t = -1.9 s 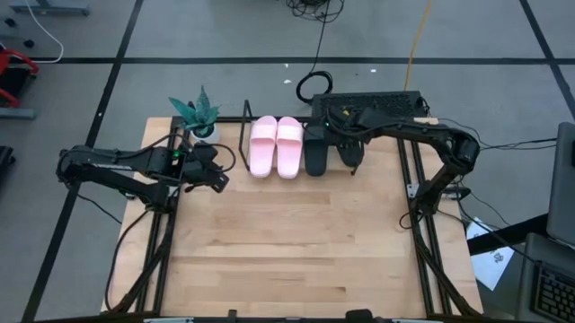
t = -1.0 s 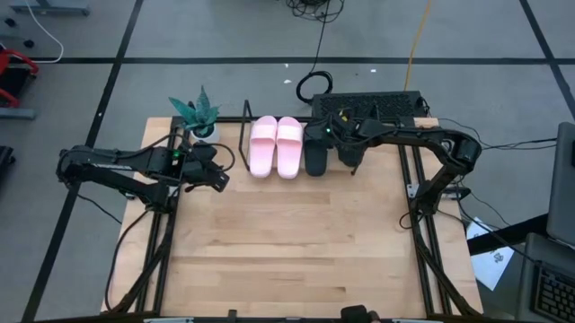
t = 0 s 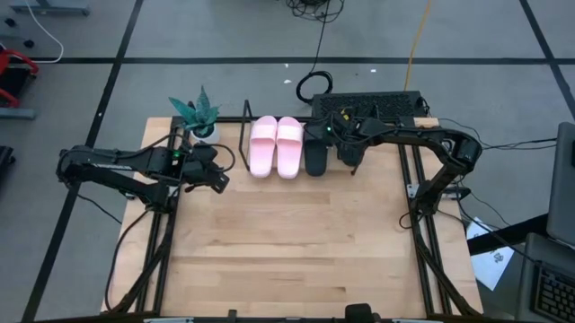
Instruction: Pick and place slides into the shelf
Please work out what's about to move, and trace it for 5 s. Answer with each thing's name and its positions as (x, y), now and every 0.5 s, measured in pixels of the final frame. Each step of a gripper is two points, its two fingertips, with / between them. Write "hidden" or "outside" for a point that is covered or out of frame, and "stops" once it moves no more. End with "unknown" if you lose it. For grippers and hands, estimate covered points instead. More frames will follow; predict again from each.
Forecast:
black slide sandal: (347, 136) (346, 136) (346, 136) (346, 135) (345, 138) (344, 140) (343, 142) (343, 143) stops
robot's right gripper: (339, 130)/(339, 130) (339, 131)/(339, 129) (340, 129)/(340, 129) (341, 125)/(341, 125) (339, 126)/(339, 126) (338, 128)/(338, 128) (341, 130)/(341, 130) (340, 136)/(340, 136) (335, 139)/(336, 137) (335, 145)/(337, 139) (336, 146)/(338, 137)

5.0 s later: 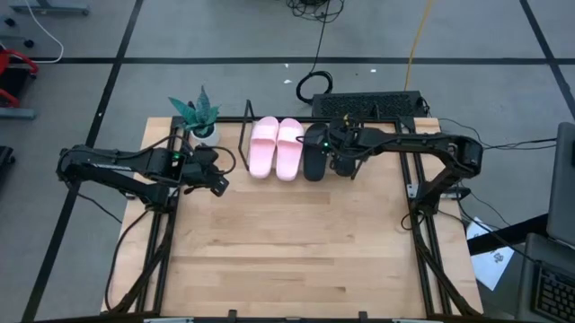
robot's left gripper: (213, 162)/(224, 171) (212, 159)/(223, 168) (218, 144)/(230, 152) (184, 123)/(190, 133) (174, 144)/(175, 155) (186, 156)/(186, 166) (209, 169)/(207, 181) (223, 181)/(221, 193) (224, 185)/(222, 197) (226, 186)/(224, 199) (229, 189)/(227, 202)
robot's right gripper: (336, 146)/(338, 137) (331, 139)/(335, 129) (331, 129)/(338, 119) (363, 133)/(368, 125) (370, 155)/(373, 147) (388, 162)/(389, 155) (364, 188)/(362, 181) (360, 199)/(359, 191) (359, 197)/(358, 189) stops

